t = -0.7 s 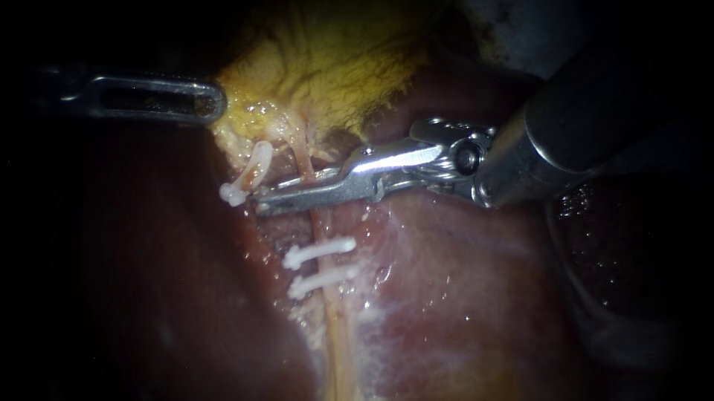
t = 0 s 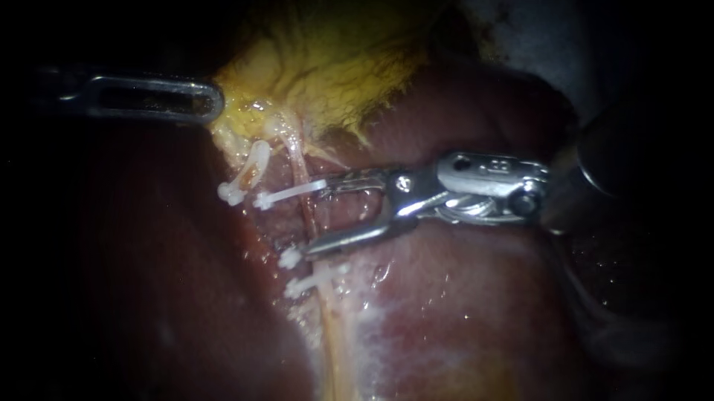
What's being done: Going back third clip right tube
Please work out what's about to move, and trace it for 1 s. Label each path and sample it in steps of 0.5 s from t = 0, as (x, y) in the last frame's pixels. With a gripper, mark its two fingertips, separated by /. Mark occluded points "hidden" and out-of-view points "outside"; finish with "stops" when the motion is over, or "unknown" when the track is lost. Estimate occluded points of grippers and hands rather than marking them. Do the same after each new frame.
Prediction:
right gripper: (321, 186)/(306, 252) (404, 176)/(403, 260) (442, 188)/(445, 271)

